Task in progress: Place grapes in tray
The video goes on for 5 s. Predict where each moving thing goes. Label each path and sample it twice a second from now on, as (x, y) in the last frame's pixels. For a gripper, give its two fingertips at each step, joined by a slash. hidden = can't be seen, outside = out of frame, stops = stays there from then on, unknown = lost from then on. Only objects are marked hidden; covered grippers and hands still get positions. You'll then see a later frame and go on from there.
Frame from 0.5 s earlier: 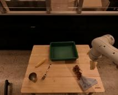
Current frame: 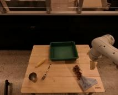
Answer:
robot's right gripper: (91, 68)/(88, 54) (91, 68)/(88, 54) (91, 68)/(88, 54) (90, 69)/(86, 56) (89, 71)/(85, 58) (88, 73)/(83, 59) (86, 74)/(81, 60) (84, 75)/(79, 61) (82, 75)/(77, 62) (81, 75)/(76, 63) (81, 75)/(75, 63)

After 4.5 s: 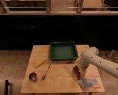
robot's right gripper: (81, 75)/(76, 63) (81, 75)/(75, 63) (80, 75)/(75, 63) (81, 74)/(76, 64) (81, 74)/(76, 64) (81, 73)/(77, 65) (80, 70)/(78, 67) (80, 68)/(79, 67) (81, 65)/(80, 63) (81, 64)/(80, 62) (81, 65)/(78, 61)

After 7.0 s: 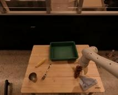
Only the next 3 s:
bunch of dark red grapes: (78, 71) (78, 72) (78, 72) (78, 72) (78, 72) (78, 70) (80, 67)
robot's right gripper: (84, 73)/(75, 64) (82, 73)/(75, 67) (79, 72)/(77, 70) (78, 72)/(78, 71) (78, 70)/(78, 70) (80, 68)/(79, 68) (80, 65)/(80, 65)

